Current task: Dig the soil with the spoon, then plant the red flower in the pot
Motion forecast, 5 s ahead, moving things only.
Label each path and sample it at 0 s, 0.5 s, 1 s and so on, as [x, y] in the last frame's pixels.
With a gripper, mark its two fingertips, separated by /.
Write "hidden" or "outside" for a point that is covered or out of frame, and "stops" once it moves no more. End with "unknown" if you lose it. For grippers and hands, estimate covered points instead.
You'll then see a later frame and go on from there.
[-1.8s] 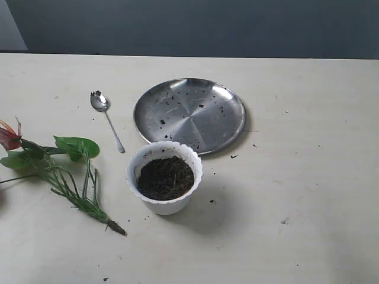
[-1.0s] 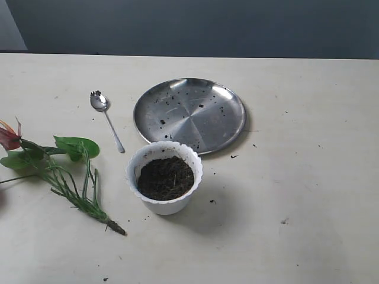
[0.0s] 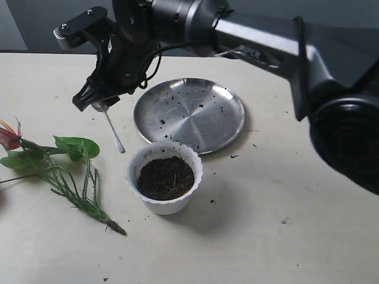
metal spoon: [107, 120] [107, 120] [107, 120] [107, 120] [107, 120] [107, 120] [107, 120] [106, 122] [106, 126] [109, 130] [110, 131]
robot's right gripper: [101, 105]/[120, 90] [105, 129]/[122, 116] [83, 117]/[103, 106] [93, 128]/[111, 119] [109, 122]/[127, 116] [100, 124]/[119, 118] [103, 129]/[121, 122] [105, 141]/[113, 136] [121, 146]/[123, 144] [129, 146]/[129, 146] [123, 141]/[123, 141]

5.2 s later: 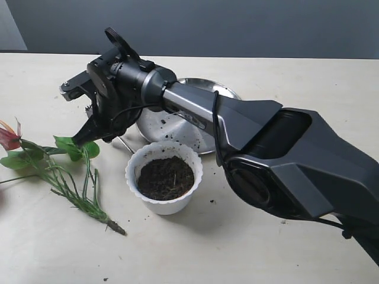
metal spoon: [110, 130] [110, 130] [110, 130] [110, 130] [110, 130] [110, 130] [110, 130] [109, 132] [107, 137] [107, 131] [98, 103]
robot's right gripper: [108, 138]/[120, 130] [103, 131]/[112, 124] [109, 128]/[119, 122] [103, 129]/[113, 123] [104, 130]/[113, 124] [104, 130]/[113, 124] [107, 136]/[116, 130] [121, 147]/[123, 146] [118, 147]/[120, 146] [114, 143]/[115, 142] [106, 108]/[108, 107]

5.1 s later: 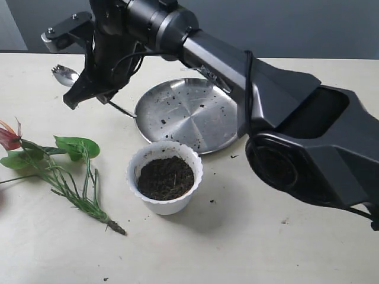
metal spoon: [94, 92] [140, 105] [165, 116] [179, 128] [180, 147] [182, 152] [183, 161] [182, 152] [183, 158] [185, 151] [190, 129]
robot's right gripper: [103, 98]/[105, 96] [126, 80]/[127, 78] [219, 101]/[220, 98] [227, 106]/[226, 103] [205, 131]/[204, 129] [206, 120]/[204, 117] [201, 142]/[199, 140] [205, 120]/[203, 118] [202, 130]/[200, 128] [202, 125]/[200, 123] [216, 101]/[214, 98]

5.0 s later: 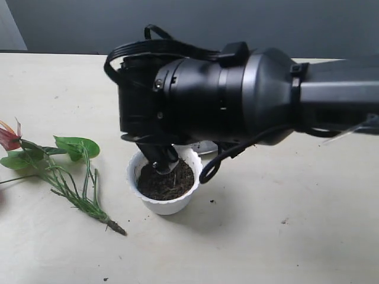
metal spoon: [189, 131] [195, 99] [196, 92] [190, 93] [188, 98] [190, 106] [193, 113] [194, 117] stops
robot's right gripper: [215, 102]/[213, 100] [226, 96]/[226, 93] [219, 98]/[220, 96] [199, 103]/[200, 102] [202, 108]/[203, 107] [203, 112]/[204, 110] [194, 101]/[199, 96] [65, 139]/[83, 120] [35, 166]/[56, 140] [35, 172]/[57, 150] [45, 173]/[47, 171]

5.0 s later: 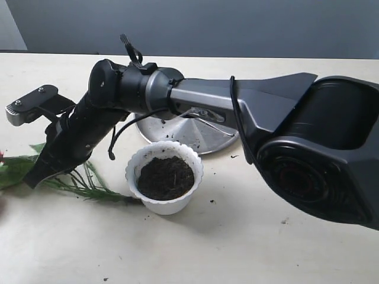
red flower with green leaves: [50, 176] [21, 136] [40, 96] [59, 56] [93, 19] [158, 21] [150, 59] [117, 82] [104, 91] [87, 101] [83, 107]
robot's right gripper: [45, 173]/[47, 171] [1, 128]/[4, 127] outside outside outside [177, 18]/[181, 18] [131, 69]/[134, 68] [148, 111]/[151, 111] [167, 129]/[170, 128] [161, 131]/[163, 130] [146, 134]/[147, 133]

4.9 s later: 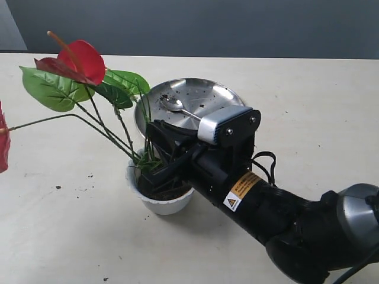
red flower with green leaves: [85, 104] [74, 120] [82, 108] [82, 115] [81, 125] stops
robot's right gripper: [150, 131]/[152, 130] [141, 140]/[142, 139] [137, 146]/[147, 141] [137, 145]/[147, 140] [139, 138]/[150, 133] [222, 84]/[222, 84] [356, 90]/[356, 90] [377, 133]/[377, 133] [367, 135]/[367, 135] outside outside

